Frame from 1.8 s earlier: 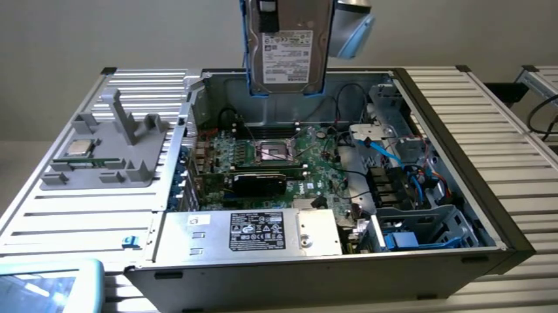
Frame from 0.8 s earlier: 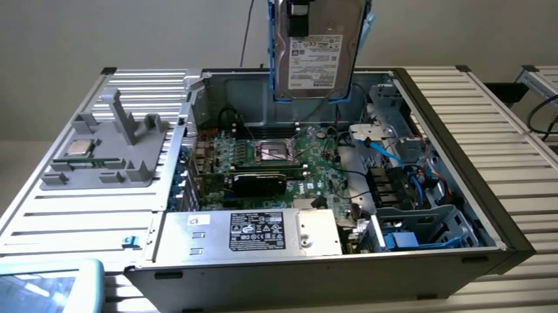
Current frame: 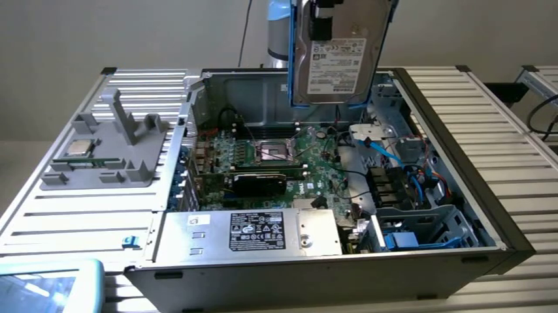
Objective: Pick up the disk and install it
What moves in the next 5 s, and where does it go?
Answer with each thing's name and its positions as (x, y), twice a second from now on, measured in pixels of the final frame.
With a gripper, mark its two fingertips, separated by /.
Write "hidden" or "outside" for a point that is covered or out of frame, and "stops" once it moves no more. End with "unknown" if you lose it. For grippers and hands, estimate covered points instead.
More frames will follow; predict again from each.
hard disk in blue caddy: (338, 44) (354, 47) (369, 50) (384, 53) (398, 57) (411, 61) (424, 66) (437, 70) (448, 74) (462, 80) (474, 86)
gripper: (317, 29)/(320, 38) (330, 31)/(334, 41) (346, 32)/(351, 43) (361, 34)/(368, 45) (374, 38)/(382, 49) (386, 41)/(395, 53) (399, 46)/(408, 59) (411, 51)/(422, 64) (422, 56)/(434, 70) (433, 62)/(447, 77) (444, 68)/(459, 84)

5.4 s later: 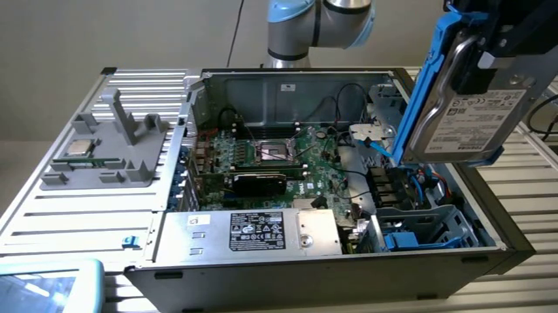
hard disk in blue caddy: (484, 90) (496, 96) (503, 101) (504, 102) (504, 103) (503, 104) (503, 104) (502, 105) (498, 111) (494, 118) (489, 126)
gripper: (452, 73)/(468, 89) (464, 79)/(481, 97) (473, 83)/(491, 102) (473, 84)/(491, 102) (473, 86)/(491, 104) (473, 86)/(491, 104) (472, 86)/(491, 105) (472, 87)/(490, 106) (469, 90)/(486, 109) (465, 99)/(481, 118) (460, 107)/(475, 127)

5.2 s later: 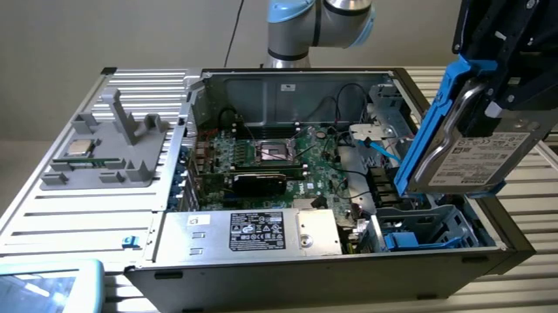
hard disk in blue caddy: (487, 129) (483, 136) (478, 144) (475, 149) (472, 154) (468, 159) (465, 163) (462, 165) (460, 166) stops
gripper: (458, 110)/(473, 130) (454, 119)/(468, 138) (450, 126)/(464, 146) (447, 135)/(460, 155) (444, 143)/(456, 163) (442, 146)/(454, 166) (441, 147)/(454, 168) (439, 150)/(450, 170) (436, 151)/(448, 172) stops

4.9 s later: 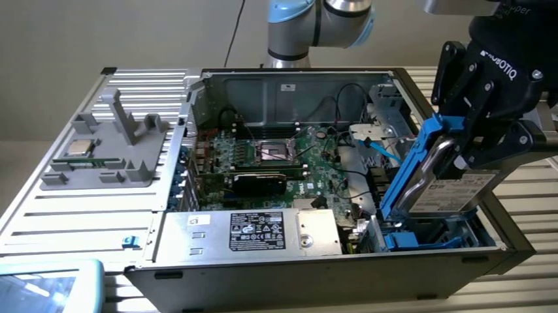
hard disk in blue caddy: (459, 167) (458, 167) (458, 168) (457, 170) (457, 171) (455, 172) (454, 174) (453, 175) (452, 177) stops
gripper: (435, 152)/(446, 173) (435, 152)/(446, 173) (434, 153)/(445, 174) (434, 154)/(444, 175) (433, 155)/(444, 176) (431, 158)/(442, 179) (432, 159)/(442, 180) (431, 161)/(442, 182) (430, 163)/(440, 184) stops

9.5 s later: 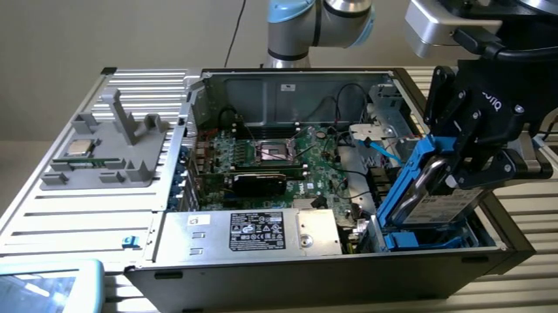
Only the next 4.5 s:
hard disk in blue caddy: (449, 182) (450, 183) (450, 184) (449, 185) (448, 187) (446, 188) (445, 190) (445, 191) (431, 209) (412, 233)
gripper: (428, 168)/(438, 189) (429, 170)/(439, 191) (428, 170)/(439, 191) (428, 171)/(438, 192) (426, 173)/(437, 194) (425, 175)/(435, 196) (424, 177)/(434, 197) stops

